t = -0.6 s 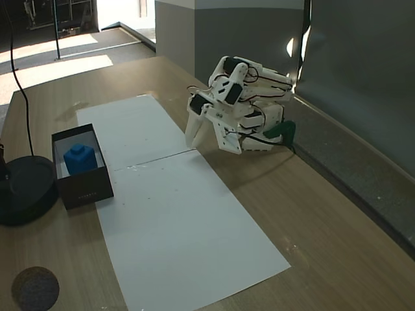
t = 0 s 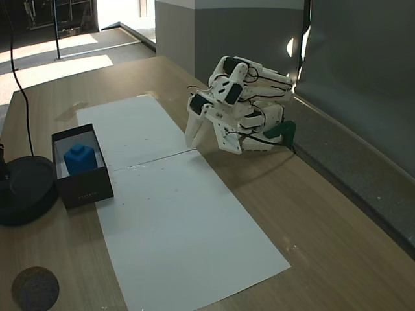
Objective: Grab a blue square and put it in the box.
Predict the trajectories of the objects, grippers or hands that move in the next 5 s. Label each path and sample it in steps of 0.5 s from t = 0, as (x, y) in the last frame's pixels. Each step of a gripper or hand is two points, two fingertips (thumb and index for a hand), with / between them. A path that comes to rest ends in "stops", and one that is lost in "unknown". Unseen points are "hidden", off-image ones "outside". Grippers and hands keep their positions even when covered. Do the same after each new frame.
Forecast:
blue block: (80, 161) (78, 152) (76, 143) hidden (157, 153) (162, 172) (162, 172) (162, 172) (162, 172) (164, 171) (123, 127)
human hand: outside outside (70, 129)/(80, 124) (103, 118)/(114, 114) (151, 141)/(162, 137) (155, 160)/(167, 155) outside outside outside outside outside
gripper: (190, 148)/(190, 148) (190, 148)/(190, 148) (190, 148)/(190, 148) (190, 148)/(190, 148) (190, 148)/(190, 148) (191, 149)/(191, 149) (172, 107)/(168, 100) (176, 135)/(148, 135) (179, 155)/(150, 168) (172, 171)/(157, 178) (117, 107)/(102, 102)

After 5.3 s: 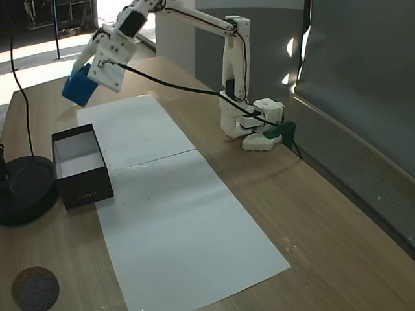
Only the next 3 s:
blue block: (80, 85) (79, 145) (78, 161) stops
gripper: (85, 95)/(71, 87) (85, 147)/(63, 143) (95, 120)/(91, 119) (179, 22)/(179, 22) (174, 59)/(174, 59) (162, 115)/(162, 115) (188, 147)/(188, 147)

